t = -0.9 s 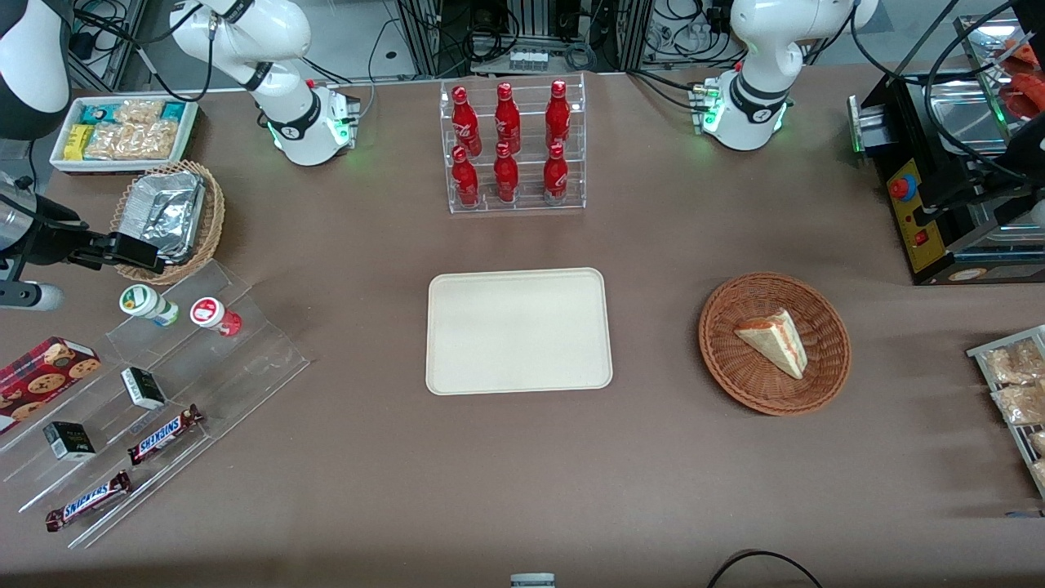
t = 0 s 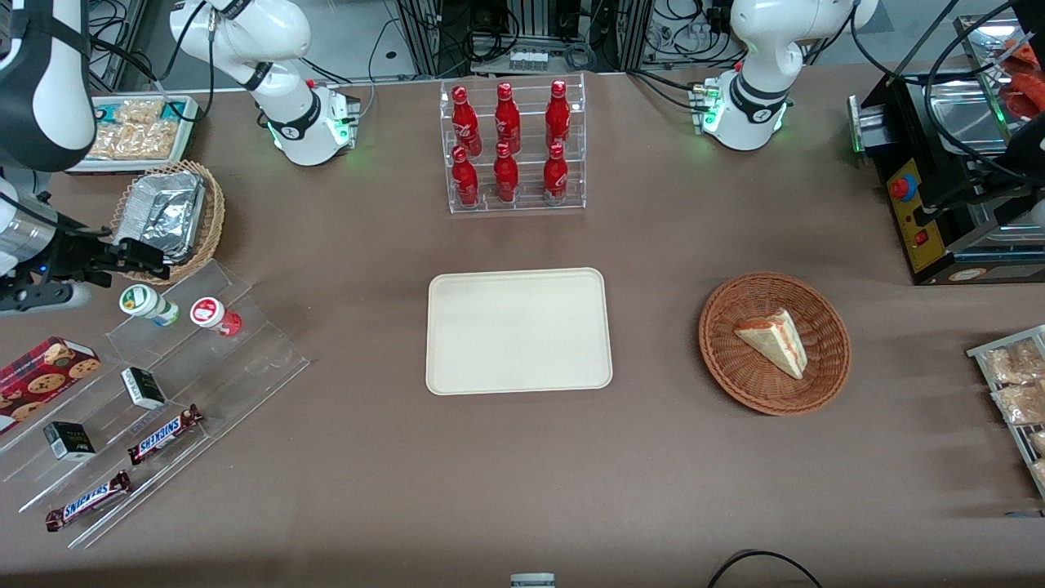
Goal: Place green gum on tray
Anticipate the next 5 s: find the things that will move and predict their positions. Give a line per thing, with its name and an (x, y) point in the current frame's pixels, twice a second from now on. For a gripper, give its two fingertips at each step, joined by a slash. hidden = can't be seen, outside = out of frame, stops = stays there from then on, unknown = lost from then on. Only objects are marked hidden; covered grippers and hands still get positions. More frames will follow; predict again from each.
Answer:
green and white gum bottle: (149, 304) (149, 304) (149, 304) (149, 304) (149, 304) (144, 303) (152, 297) (260, 294) (383, 302) (475, 317) hidden
gripper: (112, 282)/(166, 276) (98, 299)/(150, 277) (106, 306)/(154, 280) (114, 311)/(161, 285) (128, 310)/(158, 293) (122, 310)/(151, 294) (118, 300)/(150, 282) (238, 296)/(269, 281) (368, 299)/(400, 291) (468, 312)/(497, 310) (502, 318)/(529, 318)

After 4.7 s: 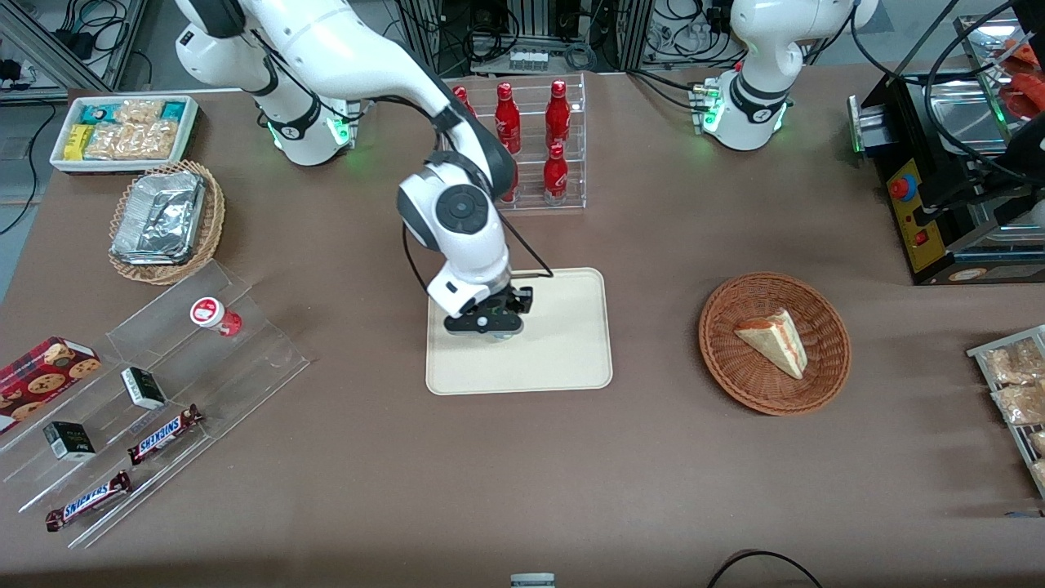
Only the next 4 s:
gripper: (485, 317)/(513, 316) (503, 318)/(530, 318) (505, 315)/(531, 315) (493, 318)/(537, 319) (424, 293)/(474, 296) (277, 267)/(332, 268) (155, 272)/(209, 271) (90, 273)/(143, 274) (102, 272)/(157, 270)

